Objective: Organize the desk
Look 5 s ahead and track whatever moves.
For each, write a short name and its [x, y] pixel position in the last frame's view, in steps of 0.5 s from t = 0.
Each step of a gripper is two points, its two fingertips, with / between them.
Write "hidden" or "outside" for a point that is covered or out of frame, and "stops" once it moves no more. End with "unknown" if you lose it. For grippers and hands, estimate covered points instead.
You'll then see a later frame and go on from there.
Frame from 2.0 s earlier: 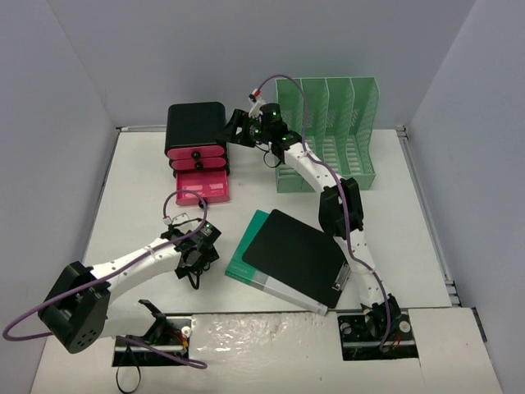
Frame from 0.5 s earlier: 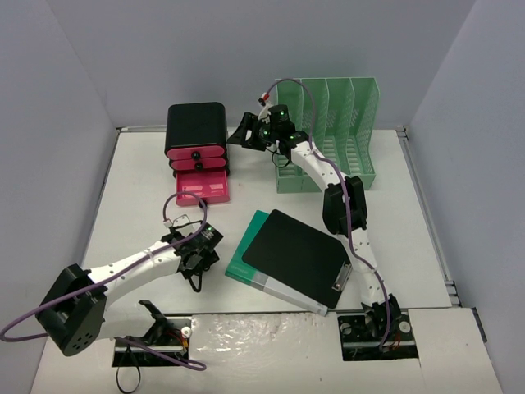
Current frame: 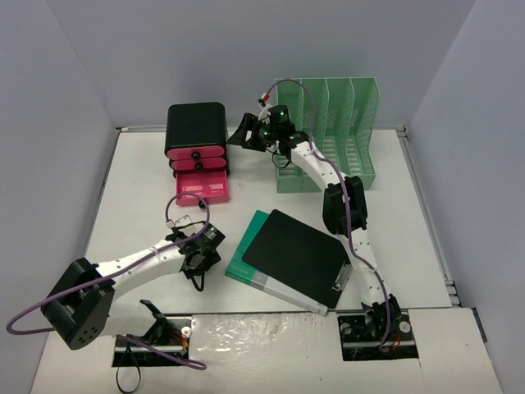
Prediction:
robot's left gripper: [196, 269]/[210, 260] [195, 269]/[209, 261] [195, 269]/[207, 261] [194, 272]/[204, 264] [195, 271]/[203, 265] [193, 272]/[201, 266] [195, 271]/[200, 267] [197, 268]/[201, 266] [197, 267]/[201, 265] [193, 258]/[197, 256] [195, 243]/[199, 242]

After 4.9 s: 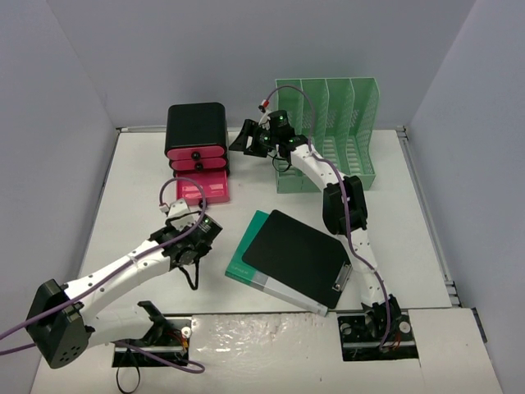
robot's left gripper: [194, 248]/[198, 246] [199, 223]/[203, 221] [209, 206]/[213, 204] [203, 196]/[206, 194] [202, 191]/[204, 189] [203, 191]/[205, 189] [205, 187]/[206, 186] [194, 185]/[200, 180] [176, 199]/[196, 186] [172, 219]/[193, 206] [185, 225]/[205, 214]
robot's right gripper: [231, 149]/[244, 152] [231, 147]/[245, 151] [233, 148]/[246, 152] [233, 151]/[247, 155] [234, 152]/[248, 155] [234, 153]/[249, 156] [234, 153]/[249, 156] [232, 144]/[247, 147] [224, 134]/[240, 138] [216, 132]/[231, 137] [213, 135]/[227, 139]

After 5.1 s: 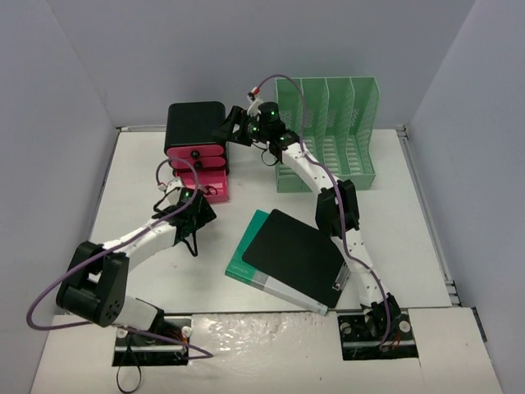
pink drawer with black knob: [202, 187] [202, 187] [202, 187] [201, 183] [199, 179] [198, 175] [190, 170] [188, 168] [187, 166] [185, 162] [185, 162]
black and pink drawer cabinet: [197, 140] [197, 140] [197, 140] [196, 140] [195, 140] [194, 139] [188, 136] [186, 134] stops
robot's left gripper: [189, 225]/[209, 213] [194, 215]/[213, 206] [194, 209]/[212, 201] [200, 203]/[209, 200] [199, 197]/[206, 195] [194, 192]/[201, 190] [184, 186]/[191, 184] [183, 185]/[190, 183] [174, 176]/[186, 172] [169, 168]/[185, 162] [165, 174]/[181, 168]
robot's right gripper: [213, 135]/[226, 140] [212, 139]/[224, 143] [214, 139]/[224, 143] [214, 139]/[224, 143] [214, 139]/[224, 143] [213, 140]/[223, 144] [215, 150]/[221, 152] [217, 159]/[227, 162] [218, 157]/[228, 160] [219, 158]/[229, 161] [219, 152]/[229, 155]

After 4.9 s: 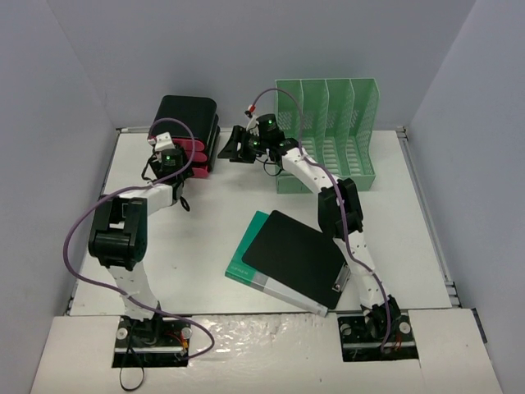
pink drawer with black knob: [185, 162] [185, 162] [185, 162] [185, 162] [185, 162] [185, 162] [185, 162] [186, 162] [191, 163] [195, 164] [197, 166]
black and pink drawer cabinet: [185, 133] [185, 133] [185, 133] [185, 133] [185, 133] [185, 133] [185, 133] [186, 133] [191, 135] [195, 136] [196, 138]
robot's left gripper: [168, 172]/[183, 166] [152, 170]/[169, 162] [134, 171]/[150, 161] [119, 151]/[139, 133] [130, 136]/[142, 117] [143, 120]/[150, 101] [151, 123]/[157, 104] [161, 130]/[170, 112] [168, 131]/[178, 115] [172, 134]/[184, 119] [173, 138]/[185, 122]
robot's right gripper: [219, 156]/[230, 159] [216, 145]/[229, 149] [217, 136]/[231, 141] [217, 144]/[233, 149] [216, 139]/[231, 142] [219, 141]/[233, 146] [219, 134]/[232, 139] stops

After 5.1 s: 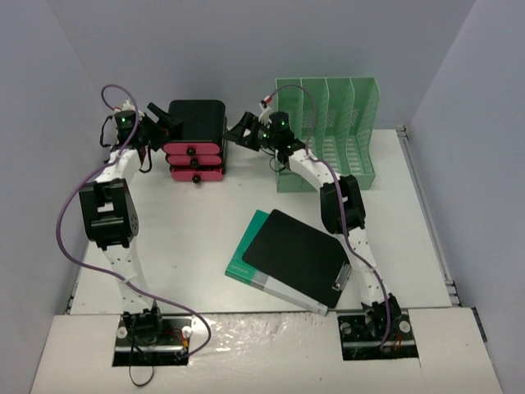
robot's left gripper: [174, 138]/[185, 122] [179, 139]/[191, 124] [180, 139]/[192, 124] [180, 139]/[192, 124] [181, 142]/[192, 126] [178, 146]/[192, 129] [173, 145]/[189, 129] [152, 133]/[174, 118] [195, 210]/[221, 204] [219, 238]/[246, 238] [232, 239]/[259, 241]
robot's right gripper: [222, 138]/[235, 143] [217, 172]/[223, 173] [220, 188]/[221, 188] [211, 191]/[213, 191] [209, 187]/[211, 187] [210, 178]/[212, 178] [205, 184]/[218, 185] [206, 188]/[223, 188] [261, 212]/[281, 215] [302, 241]/[320, 253] [322, 254]/[338, 270]

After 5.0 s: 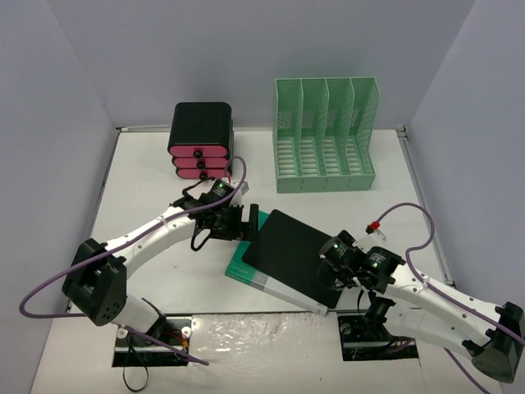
black clipboard: [300, 258] [300, 258] [300, 258] [299, 257] [299, 256] [299, 256] [299, 255] [292, 246] [287, 240] stops
robot's left gripper: [232, 238]/[259, 240] [239, 234]/[265, 236] [241, 235]/[267, 238] [247, 236]/[273, 239] [248, 236]/[274, 240] [248, 236]/[274, 240] [249, 233]/[275, 236] [248, 232]/[274, 236] [241, 230]/[267, 235] [214, 227]/[243, 229] [214, 239]/[242, 239]
robot's right gripper: [323, 255]/[339, 271] [331, 266]/[346, 285] [330, 271]/[343, 290] [329, 272]/[342, 293] [328, 265]/[341, 287] [328, 265]/[342, 288] [321, 259]/[336, 281] [310, 251]/[327, 270] [300, 247]/[318, 264] [296, 243]/[316, 260] [300, 248]/[320, 265]

